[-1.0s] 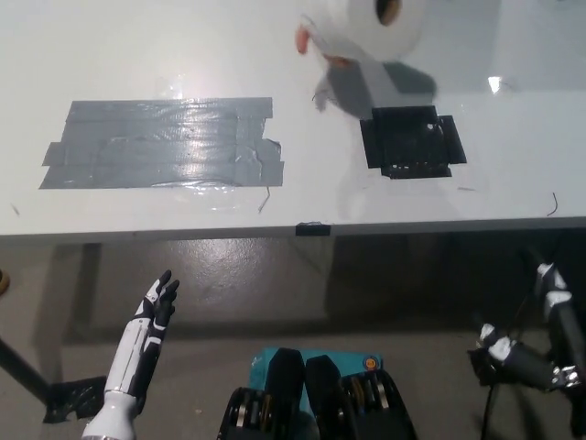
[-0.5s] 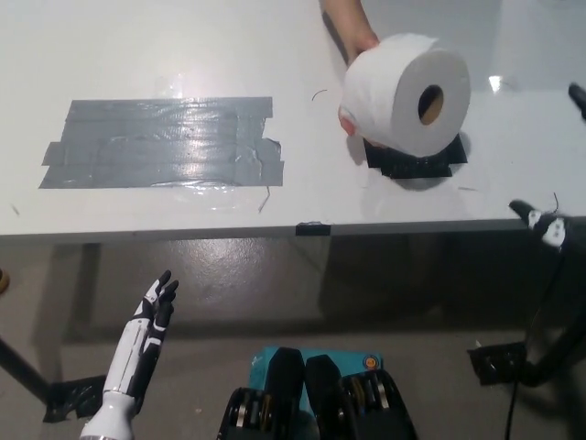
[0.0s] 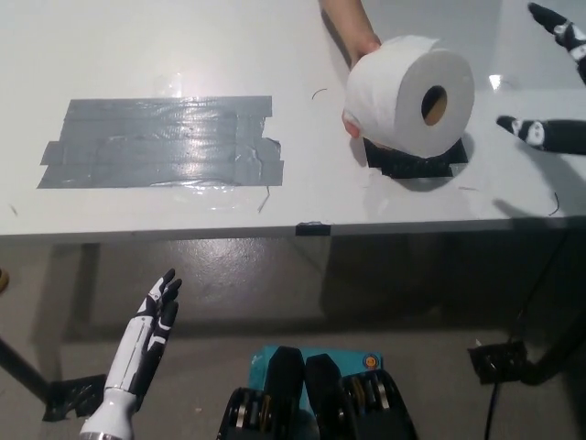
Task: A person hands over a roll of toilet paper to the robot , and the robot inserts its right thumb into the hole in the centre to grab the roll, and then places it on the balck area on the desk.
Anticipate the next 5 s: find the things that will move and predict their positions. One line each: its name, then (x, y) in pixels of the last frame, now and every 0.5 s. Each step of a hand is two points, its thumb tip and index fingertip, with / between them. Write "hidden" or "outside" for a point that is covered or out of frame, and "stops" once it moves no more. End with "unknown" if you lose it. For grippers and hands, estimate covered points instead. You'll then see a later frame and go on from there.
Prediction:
white toilet paper roll: (409, 96) (407, 102) (409, 101) (411, 98) (408, 100) (402, 99) (401, 95) (392, 108) (399, 80) (404, 25) (424, 36)
left robot hand: (174, 302)/(173, 269) (183, 303)/(182, 270) (186, 303)/(185, 270) (189, 301)/(188, 269) (191, 302)/(190, 270) (195, 302)/(194, 270) (198, 302)/(196, 269) (202, 299)/(200, 266) (203, 291)/(201, 256) (201, 286)/(200, 252) (201, 285)/(199, 252)
right robot hand: (498, 120)/(529, 5) (465, 93)/(483, 0) (448, 98)/(459, 0) (441, 108)/(449, 6) (432, 121)/(436, 22) (418, 118)/(417, 28) (410, 103)/(406, 26) (400, 115)/(403, 51) (407, 91)/(423, 23) (416, 32)/(439, 4) (437, 40)/(450, 0)
human hand: (385, 47)/(354, 136) (385, 50)/(353, 138) (387, 51)/(356, 140) (387, 50)/(358, 141) (384, 51)/(356, 143) (379, 52)/(353, 144) (376, 52)/(352, 142) (375, 56)/(342, 145) (379, 21)/(345, 115) outside outside

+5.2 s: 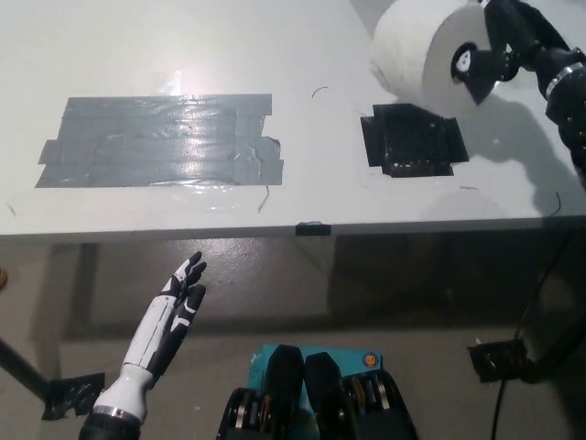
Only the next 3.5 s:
white toilet paper roll: (436, 55) (437, 74) (448, 86) (456, 86) stops
left robot hand: (201, 285)/(200, 252) (203, 287)/(202, 253) (205, 285)/(203, 250) (207, 281)/(204, 246) (208, 279)/(205, 244) (210, 290)/(208, 257) (213, 310)/(212, 279) (216, 333)/(215, 302)
right robot hand: (449, 58)/(453, 0) (446, 74)/(440, 13) (446, 85)/(428, 42) (445, 67)/(439, 32) (437, 35)/(459, 0) (438, 158)/(463, 49) (435, 291)/(466, 181) (429, 417)/(468, 331)

